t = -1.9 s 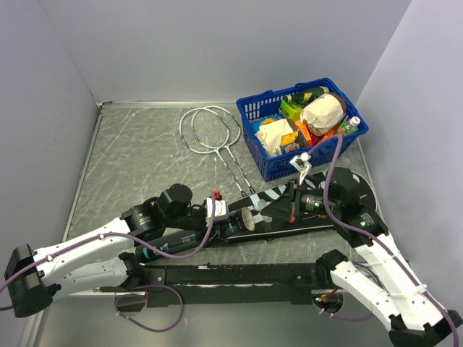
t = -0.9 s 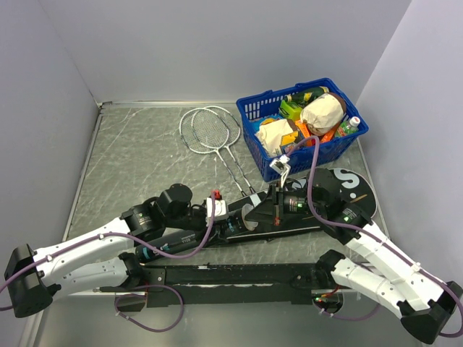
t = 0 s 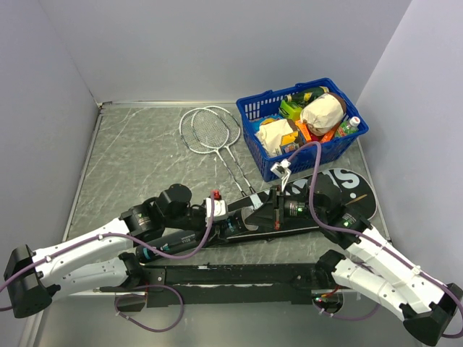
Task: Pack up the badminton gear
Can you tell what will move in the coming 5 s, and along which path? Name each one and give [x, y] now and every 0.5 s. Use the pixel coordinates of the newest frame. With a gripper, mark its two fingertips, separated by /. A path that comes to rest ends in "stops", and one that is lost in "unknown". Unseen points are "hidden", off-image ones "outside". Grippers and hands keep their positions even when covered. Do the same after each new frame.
black shuttlecock tube: [195, 236] [194, 236] [192, 236] [189, 236] [186, 237] [185, 236] [184, 235] [183, 236] [188, 220] [171, 201] [143, 186]
robot's left gripper: [226, 221]/[228, 241] [226, 221]/[228, 241] [224, 223]/[225, 242] [223, 222]/[224, 242] [221, 222]/[223, 242] [219, 221]/[222, 241] [218, 220]/[221, 240] [214, 219]/[218, 238] [218, 201]/[224, 219] [186, 152]/[199, 166] [137, 139]/[153, 145]
robot's right gripper: [245, 220]/[245, 220] [243, 221]/[243, 221] [239, 223]/[239, 223] [237, 223]/[237, 222] [236, 220]/[235, 219] [235, 213]/[235, 212] [237, 212]/[238, 212] [230, 218]/[232, 218] [248, 207]/[251, 206] [279, 216]/[283, 216] [277, 226]/[281, 225]

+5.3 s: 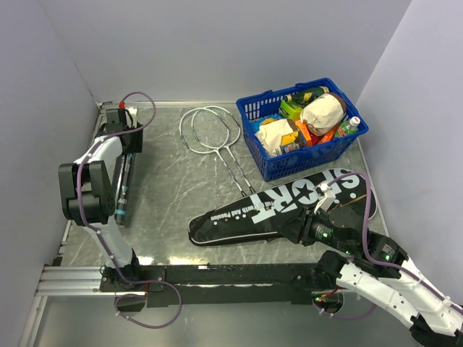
black shuttlecock tube: [125, 176] [124, 177] [124, 179] [117, 183] [115, 184] [102, 184] [85, 184] [74, 184] stops
robot's left gripper: [122, 146]/[138, 148] [121, 156]/[138, 157] [112, 146]/[135, 147] [106, 108]/[134, 111] [148, 148]/[155, 149] [135, 179]/[140, 178] [122, 175]/[133, 172] [160, 135]/[181, 145] [194, 165]/[209, 183] [197, 184]/[213, 196] [195, 184]/[213, 196]
robot's right gripper: [277, 229]/[281, 228] [275, 233]/[282, 233] [275, 235]/[283, 234] [275, 237]/[281, 237] [275, 237]/[277, 237] [278, 239]/[280, 238] [278, 240]/[282, 239] [272, 235]/[285, 234] [280, 231]/[296, 240] [290, 222]/[300, 239] [277, 205]/[296, 217]

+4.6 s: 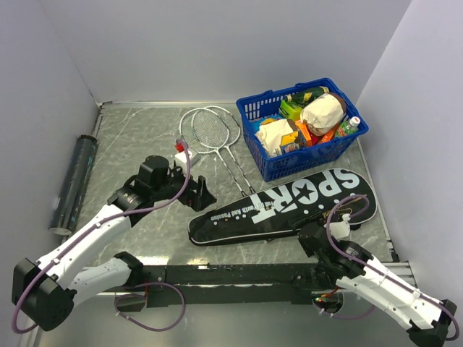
blue basket of groceries: [302, 129] [302, 129] [302, 129] [305, 123] [310, 115] [314, 108] [313, 103] [314, 103] [323, 104] [330, 108] [333, 111]
robot's left gripper: [199, 187]/[215, 199] [194, 183]/[212, 195] [193, 181]/[211, 194] [193, 181]/[211, 194] [193, 182]/[211, 194] [192, 182]/[211, 194] [192, 183]/[211, 194] [193, 183]/[211, 194] [193, 183]/[211, 194] [192, 181]/[211, 193] [190, 180]/[209, 192]
robot's right gripper: [291, 222]/[300, 238] [267, 196]/[289, 204] [255, 179]/[278, 179] [265, 166]/[284, 171] [274, 153]/[293, 160] [270, 137]/[288, 143] [266, 122]/[283, 127] [265, 121]/[283, 127] [267, 124]/[284, 133] [285, 134]/[304, 144] [284, 178]/[305, 187]

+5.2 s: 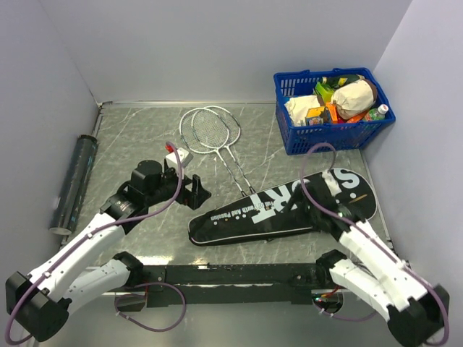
black SPORT racket bag: [287, 208] [287, 208] [287, 206] [285, 204] [258, 200] [214, 181] [179, 169] [174, 178] stops
robot's left gripper: [192, 182]/[210, 194] [195, 185]/[213, 198] [196, 187]/[214, 199] [192, 185]/[211, 197] [172, 169]/[196, 180] [156, 168]/[182, 173] [143, 166]/[171, 168] [155, 168]/[182, 172] [166, 175]/[191, 182] [169, 185]/[191, 197] [168, 190]/[186, 202]
robot's right gripper: [285, 209]/[305, 220] [285, 228]/[300, 245] [287, 219]/[293, 230] [293, 211]/[293, 211] [262, 194]/[262, 194] [212, 159]/[212, 159] [176, 153]/[176, 153] [172, 175]/[185, 177] [219, 176]/[234, 179] [240, 187]/[256, 190] [245, 196]/[260, 198]

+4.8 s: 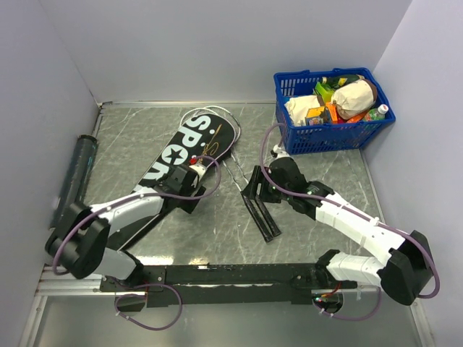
black SPORT racket bag: [171, 178] [169, 175] [172, 162] [183, 157] [183, 157] [183, 156] [183, 156] [183, 157] [183, 157] [186, 157] [188, 158]
robot's left gripper: [169, 191]/[189, 203] [171, 192]/[176, 195] [178, 175]/[178, 175] [188, 159]/[199, 162] [171, 174]/[187, 180] [161, 188]/[171, 192] [162, 189]/[171, 193] [164, 192]/[170, 195] [168, 195]/[168, 195] [170, 185]/[170, 185] [172, 179]/[172, 179]
robot's right gripper: [244, 192]/[259, 194] [247, 199]/[262, 201] [248, 199]/[263, 202] [247, 195]/[264, 198] [246, 198]/[262, 200] [245, 199]/[261, 201] [244, 200]/[260, 202] [245, 201]/[260, 204] [245, 203]/[261, 205] [239, 187]/[253, 186] [229, 182]/[241, 180]

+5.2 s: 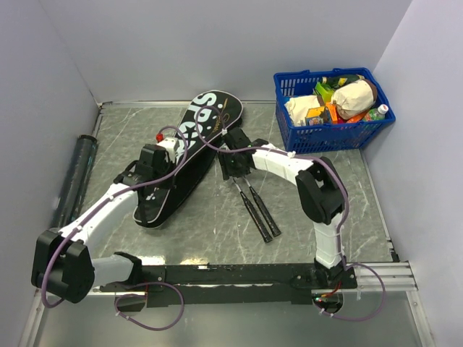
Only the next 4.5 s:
black SPORT racket bag: [189, 158] [190, 158] [191, 159] [191, 159] [192, 159] [195, 161] stops
white badminton racket with black grip: [227, 171] [227, 173] [228, 182] [246, 218] [264, 236] [244, 232] [227, 197] [219, 167] [215, 164] [213, 164]
robot's left gripper: [174, 179]/[174, 179] [177, 177]/[177, 177] [179, 176]/[179, 176] [178, 175]/[178, 175] [180, 174]/[180, 174] [189, 179]/[189, 179] [191, 180]/[191, 180] [196, 184]/[196, 184] [197, 186]/[197, 186] [198, 188]/[198, 188]
robot's right gripper: [225, 179]/[236, 176] [228, 181]/[234, 180] [231, 186]/[231, 186] [249, 226]/[249, 226] [272, 246]/[272, 246] [248, 242]/[248, 242] [229, 207]/[229, 207] [219, 173]/[219, 173] [207, 166]/[213, 168] [219, 175]/[231, 177]

